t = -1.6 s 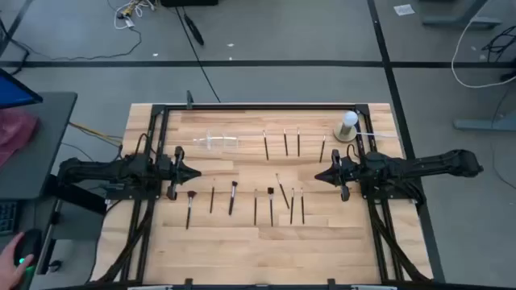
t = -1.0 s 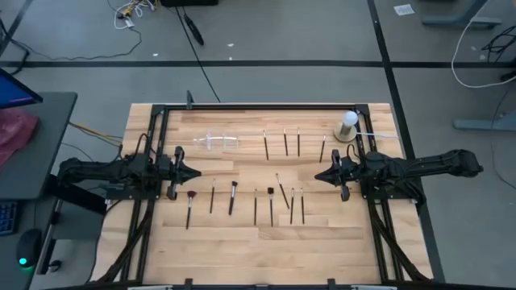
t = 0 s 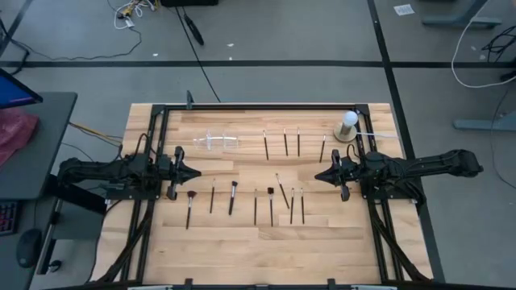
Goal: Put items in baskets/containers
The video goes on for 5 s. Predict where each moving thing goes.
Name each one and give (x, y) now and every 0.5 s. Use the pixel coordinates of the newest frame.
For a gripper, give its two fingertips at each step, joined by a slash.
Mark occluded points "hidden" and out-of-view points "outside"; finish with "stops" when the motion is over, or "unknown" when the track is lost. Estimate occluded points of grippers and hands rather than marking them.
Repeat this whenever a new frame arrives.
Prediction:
thin black makeup brush: (292, 206) (292, 206) (292, 206) (292, 206) (292, 206) (292, 206) (294, 206) (299, 204) (304, 203) stops
thin black makeup brush: (302, 206) (302, 206) (302, 206) (302, 206) (302, 206) (302, 206) (306, 206) (314, 204) (322, 202) (334, 201) (352, 199)
robot's right gripper: (315, 177)/(315, 177) (315, 177)/(315, 177) (315, 177)/(315, 177) (322, 166)/(322, 166) (301, 168)/(301, 168) (277, 180)/(279, 175) (278, 182)/(285, 175) (279, 183)/(284, 178) (282, 183)/(282, 183) (278, 183)/(278, 183) (268, 181)/(269, 181)

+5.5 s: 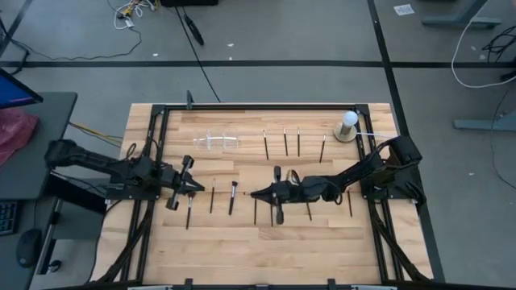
thin black makeup brush: (262, 194) (263, 193) (268, 193) (269, 195) (266, 195) (259, 188) (223, 148) (212, 140) (202, 132) stops
robot's left gripper: (206, 189)/(206, 190) (230, 193)/(230, 195) (267, 189)/(265, 200) (273, 192)/(271, 201) (271, 203)/(271, 204) (259, 187)/(259, 187) (226, 145)/(226, 146) (208, 122)/(209, 123) (204, 129)/(204, 130) (202, 134)/(203, 135) (201, 135)/(203, 137)
robot's right gripper: (252, 195)/(252, 195) (254, 195)/(254, 194) (257, 193)/(257, 192) (257, 196)/(257, 195) (255, 200)/(255, 199) (257, 197)/(258, 189) stops

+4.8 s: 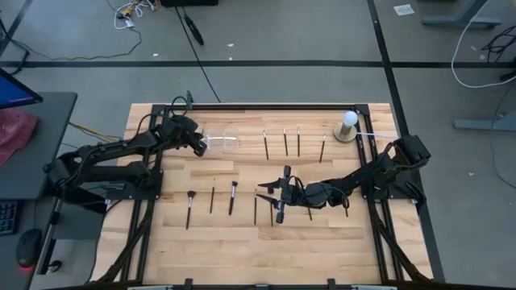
thin black makeup brush: (344, 200) (344, 200) hidden hidden hidden hidden hidden (333, 200) (324, 200) (320, 200) (319, 201)
robot's left gripper: (201, 135)/(203, 136) (201, 132)/(203, 134) (210, 144)/(211, 146) (223, 173)/(223, 175) stops
robot's right gripper: (257, 194)/(258, 185) (257, 194)/(258, 185) (259, 196)/(261, 188) (303, 197)/(307, 192) (338, 192)/(345, 190) (340, 193)/(347, 192) (336, 193)/(337, 192) (327, 193)/(327, 193) (315, 198)/(316, 197) (311, 196)/(316, 191) (312, 197)/(313, 195)

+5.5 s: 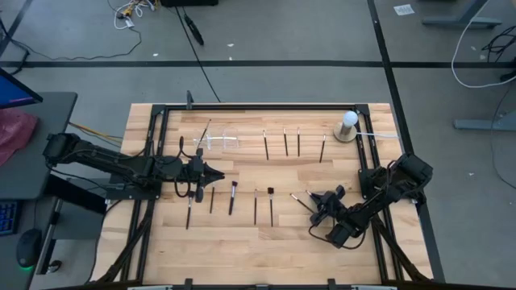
thin black makeup brush: (319, 202) (313, 198) (290, 206) (276, 206) (275, 206) (275, 206) (273, 203) (273, 202) (269, 202) (249, 175) (221, 139)
robot's left gripper: (225, 174)/(225, 176) (225, 178)/(225, 180) (238, 197)/(237, 199) (258, 198)/(253, 212) (262, 203)/(259, 212) (262, 203)/(260, 209) (263, 198)/(261, 204) (263, 200)/(262, 200) (263, 201)/(263, 201) (250, 177)/(250, 177) (216, 131)/(216, 131)
robot's right gripper: (312, 196)/(313, 196) (306, 188)/(306, 187) (278, 205)/(278, 204) (264, 209)/(264, 208) (264, 210)/(264, 209) (264, 209)/(264, 208) (264, 204)/(264, 203) (264, 201)/(264, 200) (266, 200)/(268, 192) (277, 198)/(282, 187) (275, 189)/(279, 180)

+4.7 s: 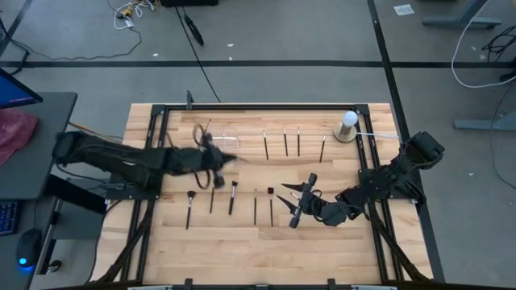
thin black makeup brush: (237, 158) (210, 126) (207, 125) (214, 130) (216, 135) stops
robot's left gripper: (236, 155)/(236, 155) (210, 121)/(210, 121) (209, 122)/(209, 122) (215, 129)/(215, 129) (219, 128)/(220, 130) (221, 123)/(223, 126) (225, 154)/(226, 156) (208, 191)/(208, 191) (189, 202)/(192, 205) (181, 205)/(191, 210) (187, 207)/(190, 208)
robot's right gripper: (277, 195)/(282, 184) (273, 188)/(277, 179) (272, 188)/(276, 179) (272, 188)/(276, 179) (272, 188)/(276, 179) (272, 188)/(276, 179) (273, 185)/(277, 177) (269, 186)/(273, 178) (264, 189)/(268, 181) stops

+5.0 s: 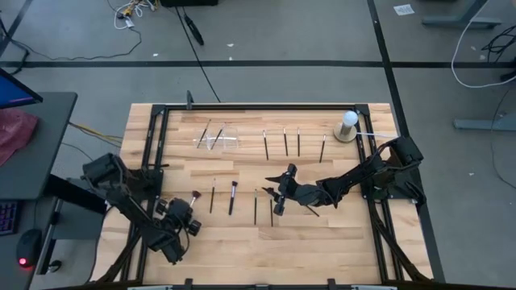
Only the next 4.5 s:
fan-headed makeup brush: (189, 208) (189, 208) (204, 204) (224, 198) (241, 187) (246, 179) (247, 175) (248, 155) (236, 133) (234, 131)
robot's left gripper: (187, 207)/(190, 208) (190, 209)/(190, 209) (205, 205)/(206, 205) (224, 197)/(225, 198) (244, 184)/(245, 186) (247, 179)/(247, 180) (246, 177)/(247, 181) (210, 170)/(215, 179) (206, 167)/(212, 175) (206, 166)/(212, 174)
robot's right gripper: (262, 187)/(265, 179) (262, 188)/(265, 180) (261, 190)/(263, 181) (259, 200)/(259, 191) (255, 189)/(256, 180) (250, 178)/(253, 170) (252, 172)/(252, 171) (241, 146)/(241, 146) (233, 123)/(233, 122) (233, 128)/(233, 127)

